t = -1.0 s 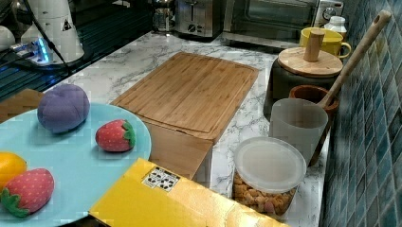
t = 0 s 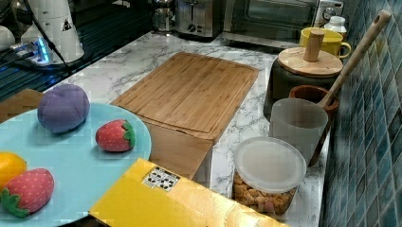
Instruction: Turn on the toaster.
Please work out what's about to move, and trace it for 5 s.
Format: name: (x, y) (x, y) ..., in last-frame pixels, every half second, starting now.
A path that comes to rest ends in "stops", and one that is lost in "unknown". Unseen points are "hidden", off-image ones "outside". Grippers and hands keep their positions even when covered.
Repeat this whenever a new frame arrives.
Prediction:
toaster lever: (192, 3) (192, 3) (192, 3) (192, 3) (192, 3) (191, 4) (191, 6) (191, 8) (191, 11) (191, 18) (191, 19)

